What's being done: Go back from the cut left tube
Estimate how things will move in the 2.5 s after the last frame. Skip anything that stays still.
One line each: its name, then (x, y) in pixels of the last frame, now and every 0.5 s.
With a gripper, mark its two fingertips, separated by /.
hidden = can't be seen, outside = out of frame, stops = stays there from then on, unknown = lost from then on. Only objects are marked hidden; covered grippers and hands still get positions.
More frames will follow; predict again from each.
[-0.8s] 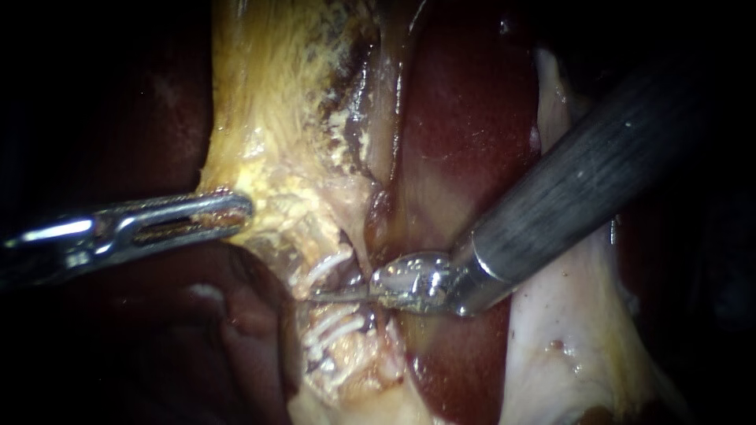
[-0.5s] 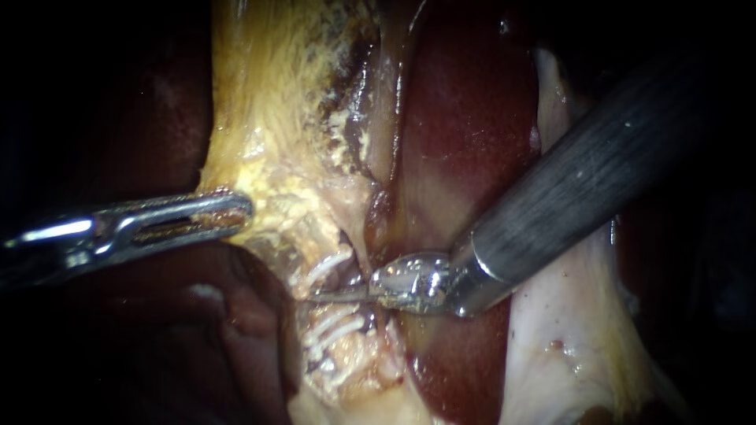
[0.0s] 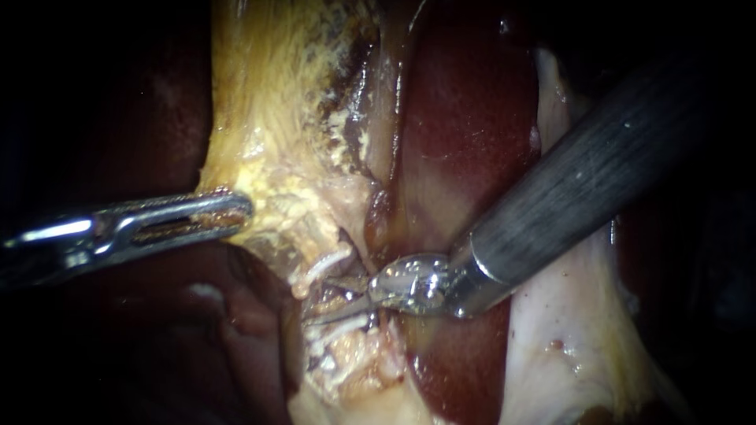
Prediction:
yellow gallbladder: (295, 128) (294, 128) (293, 126) (291, 125) (309, 123) (332, 121)
left gripper: (249, 203)/(248, 217) (247, 201)/(246, 215) (245, 197)/(244, 213) (243, 193)/(241, 211) (273, 185)/(271, 202) (311, 176)/(309, 192)
right gripper: (325, 281)/(305, 322) (319, 289)/(312, 334) (372, 254)/(375, 308) (425, 219)/(439, 283) (436, 212)/(452, 277) (437, 211)/(452, 276)

